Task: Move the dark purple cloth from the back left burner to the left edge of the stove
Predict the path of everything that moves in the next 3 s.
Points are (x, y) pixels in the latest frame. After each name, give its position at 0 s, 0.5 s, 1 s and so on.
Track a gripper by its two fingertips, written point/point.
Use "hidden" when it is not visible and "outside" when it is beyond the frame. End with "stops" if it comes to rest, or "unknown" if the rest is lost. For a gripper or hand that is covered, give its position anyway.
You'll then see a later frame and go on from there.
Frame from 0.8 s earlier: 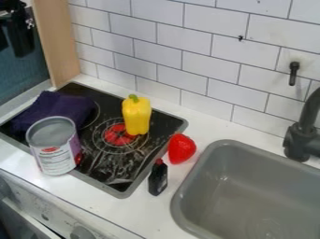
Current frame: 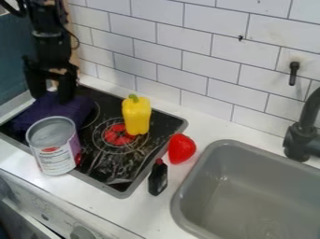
dark purple cloth: (54, 111) (54, 111) (53, 112) (40, 117) (18, 125) (6, 130) (2, 132)
black robot gripper: (39, 97)/(65, 103) (43, 105)/(70, 111) (44, 106)/(70, 113) (30, 110)/(58, 117) (8, 117)/(31, 123) (0, 117)/(16, 124) (0, 114)/(14, 121)

